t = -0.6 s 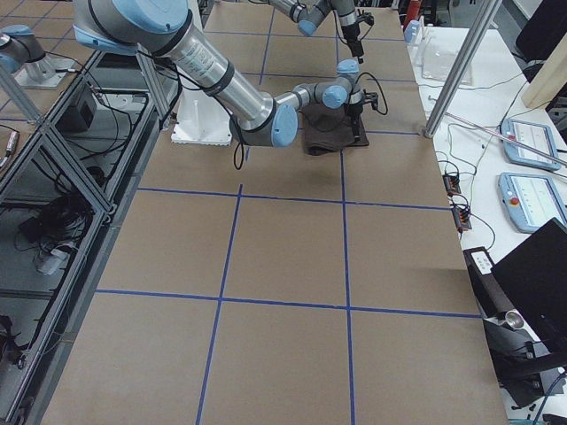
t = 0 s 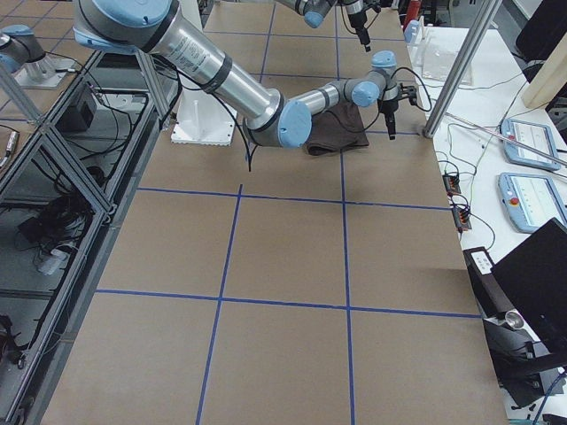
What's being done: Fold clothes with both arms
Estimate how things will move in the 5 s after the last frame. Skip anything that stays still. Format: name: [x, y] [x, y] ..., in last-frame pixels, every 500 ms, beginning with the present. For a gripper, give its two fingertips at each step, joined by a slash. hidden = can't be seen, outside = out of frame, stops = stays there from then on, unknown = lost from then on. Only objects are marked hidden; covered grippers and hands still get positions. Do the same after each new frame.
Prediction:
robot's left gripper: [363, 45]/[367, 52] outside/[372, 8] outside outside outside outside outside outside stops
robot's right gripper: [389, 126]/[391, 140] [408, 149]/[417, 166] [402, 203]/[415, 229] [353, 258]/[365, 287] [318, 277]/[322, 308] [315, 275]/[318, 306] [319, 257]/[321, 288] stops

